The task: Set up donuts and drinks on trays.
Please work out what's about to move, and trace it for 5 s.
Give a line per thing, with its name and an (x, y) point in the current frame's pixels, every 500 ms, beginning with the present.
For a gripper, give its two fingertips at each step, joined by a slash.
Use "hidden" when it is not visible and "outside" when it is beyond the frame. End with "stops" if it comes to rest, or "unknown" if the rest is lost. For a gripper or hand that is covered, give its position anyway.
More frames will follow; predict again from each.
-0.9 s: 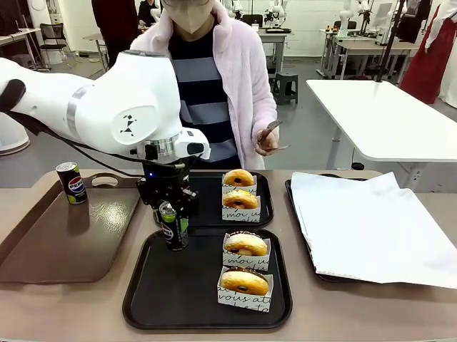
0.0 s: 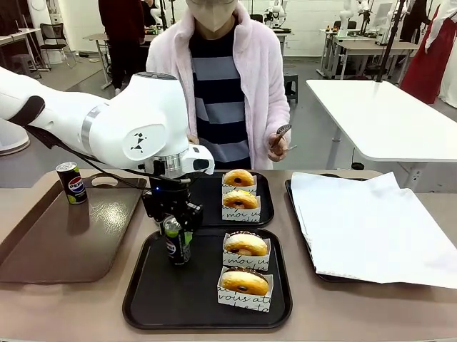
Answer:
robot's left gripper: (190, 240)/(162, 229) (192, 236)/(161, 224) (180, 208)/(146, 195) (175, 206)/(141, 193) (137, 199)/(103, 189) (77, 189)/(38, 184) (75, 176)/(41, 182) outside outside stops

